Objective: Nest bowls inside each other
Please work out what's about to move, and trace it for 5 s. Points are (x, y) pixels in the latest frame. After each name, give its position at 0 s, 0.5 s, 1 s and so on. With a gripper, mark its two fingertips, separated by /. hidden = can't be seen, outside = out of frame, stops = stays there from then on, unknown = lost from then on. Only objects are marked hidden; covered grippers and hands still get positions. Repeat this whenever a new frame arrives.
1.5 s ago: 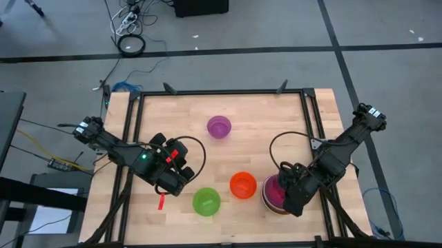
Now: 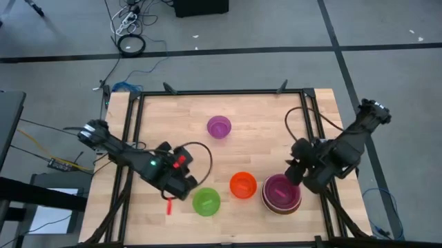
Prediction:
green bowl: (207, 202) (207, 202) (207, 202) (207, 201) (207, 198) (239, 189) (265, 182) (274, 184) (279, 188) stops
robot's left gripper: (184, 159)/(187, 164) (192, 176)/(195, 180) (201, 188)/(204, 192) (201, 186)/(204, 190) (204, 185)/(204, 186) (227, 173)/(227, 173) (260, 166)/(260, 166) (273, 173)/(273, 173) (275, 172)/(276, 175) (277, 176)/(278, 181) (256, 161)/(258, 167)

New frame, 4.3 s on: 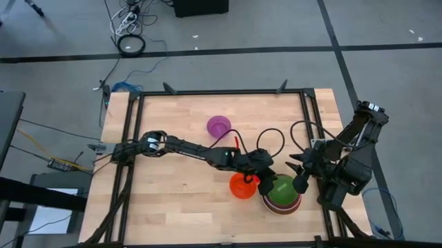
purple bowl: (219, 127) (219, 127) (219, 127) (219, 127) (219, 127) (219, 127) (219, 127) (225, 126) (250, 144) (282, 176) (281, 186)
robot's left gripper: (275, 174)/(277, 178) (274, 178)/(275, 184) (223, 140)/(225, 147) (197, 139)/(200, 145) (196, 143)/(199, 149) (196, 142)/(200, 148) (196, 142)/(200, 148) (196, 141)/(200, 147) (196, 142)/(200, 148) (196, 144)/(200, 150) (199, 148)/(203, 153)
robot's right gripper: (286, 163)/(290, 157) (286, 162)/(290, 157) (273, 152)/(277, 146) (226, 135)/(228, 128) (214, 136)/(215, 131) (214, 140)/(217, 132) (216, 141)/(219, 134) (217, 141)/(217, 140) (239, 152)/(239, 152) (277, 190)/(277, 190) (281, 202)/(281, 202)

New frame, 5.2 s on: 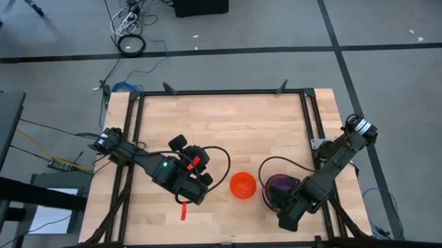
robot's left gripper: (201, 148)/(204, 154) (201, 148)/(205, 154) (201, 148)/(205, 154) (201, 148)/(205, 154) (201, 148)/(205, 153) (201, 147)/(205, 153) (224, 154)/(227, 159) (232, 156)/(235, 161) (231, 167)/(235, 172) (232, 171)/(236, 177) (235, 175)/(236, 176)
robot's right gripper: (282, 206)/(282, 206) (281, 210)/(282, 202) (275, 204)/(276, 194) (275, 197)/(276, 191) (275, 199)/(276, 195) (280, 177)/(281, 174) (285, 153)/(286, 150) (284, 154)/(286, 151) (283, 156)/(285, 152) stops

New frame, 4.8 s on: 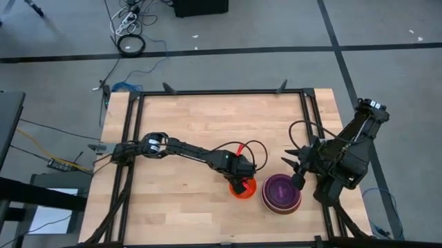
orange bowl: (243, 185) (241, 183) (260, 177) (270, 181) (274, 183) (280, 185) (281, 187) stops
robot's left gripper: (233, 173)/(236, 177) (236, 172)/(237, 172) (255, 164)/(255, 164) (266, 169)/(266, 169) (271, 171)/(271, 171) (277, 173)/(277, 173) (276, 175)/(277, 176) (276, 177)/(278, 183) (268, 167)/(270, 175) (239, 163)/(241, 172) (229, 156)/(232, 165)
robot's right gripper: (282, 158)/(285, 152) (283, 159)/(286, 153) (289, 168)/(291, 163) (291, 171)/(292, 165) (291, 170)/(292, 164) (291, 170)/(292, 164) (291, 171)/(292, 165) (291, 171)/(293, 165) (292, 169)/(293, 164) (289, 173)/(292, 169) (261, 173)/(263, 168)

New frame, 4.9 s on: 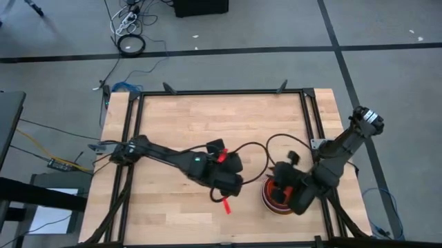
robot's left gripper: (230, 158)/(233, 167) (215, 144)/(220, 154) (229, 149)/(233, 160) (264, 145)/(262, 158) (267, 129)/(264, 140) (214, 111)/(211, 124) (174, 124)/(171, 135) (169, 132)/(166, 142) (173, 137)/(171, 146) (177, 126)/(177, 135) (175, 130)/(174, 139)
robot's right gripper: (269, 175)/(272, 170) (228, 166)/(228, 159) (237, 177)/(235, 169) (274, 151)/(272, 143) (282, 146)/(280, 138) (279, 149)/(276, 142) (277, 149)/(275, 142) (295, 135)/(293, 128) (302, 133)/(300, 127) (280, 132)/(280, 126) (278, 130)/(276, 125)

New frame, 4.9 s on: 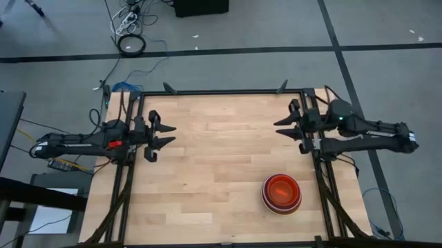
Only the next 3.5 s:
robot's left gripper: (177, 129)/(176, 138) (170, 134)/(169, 142) (176, 146)/(174, 154) (177, 150)/(175, 158) stops
robot's right gripper: (274, 131)/(272, 125) (283, 135)/(281, 129) (279, 143)/(277, 138) (273, 148)/(272, 144) stops

